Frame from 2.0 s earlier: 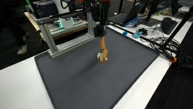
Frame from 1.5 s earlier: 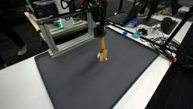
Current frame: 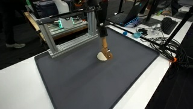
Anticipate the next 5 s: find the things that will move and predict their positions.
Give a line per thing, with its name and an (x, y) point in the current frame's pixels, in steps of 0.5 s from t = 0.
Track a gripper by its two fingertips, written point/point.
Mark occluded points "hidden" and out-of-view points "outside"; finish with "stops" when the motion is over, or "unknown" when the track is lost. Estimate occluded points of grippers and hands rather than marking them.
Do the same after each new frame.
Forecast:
wooden dough roller: (106, 50) (104, 48) (97, 48) (92, 50) (91, 50) (91, 50) (93, 48) (102, 46) (103, 51) (102, 53) (100, 54)
gripper: (103, 31)/(102, 30) (102, 30)/(100, 30) (96, 32)/(94, 31) (94, 35)/(91, 33) (92, 35)/(90, 33) (92, 36)/(90, 34) (95, 33)/(93, 31) (105, 29)/(102, 28) (107, 37)/(104, 35) (109, 38)/(106, 36) (107, 40)/(104, 38)

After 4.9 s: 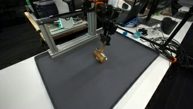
wooden dough roller: (100, 54) (99, 55) (101, 52) (101, 53) (104, 51) (107, 48) (103, 43) (101, 42) (102, 45) (101, 50) (103, 51)
gripper: (108, 40)/(105, 38) (106, 41)/(103, 38) (107, 36)/(104, 35) (108, 39)/(105, 37) (111, 37)/(107, 35) (115, 35)/(111, 33) (104, 28)/(102, 26) (105, 25)/(104, 23) (106, 29)/(105, 27) (106, 37)/(105, 34) (105, 41)/(104, 37)

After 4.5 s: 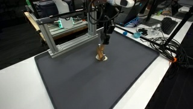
wooden dough roller: (101, 51) (103, 51) (105, 51) (107, 49) (105, 39) (103, 30) (100, 22) (95, 23) (90, 24) (84, 24) (84, 20)
gripper: (106, 38)/(105, 35) (106, 41)/(104, 37) (112, 39)/(110, 36) (115, 38)/(112, 34) (117, 12)/(116, 11) outside (98, 3)/(101, 2) (93, 3)/(98, 2) (91, 8)/(95, 7) (80, 10)/(85, 9) (81, 1)/(86, 0)

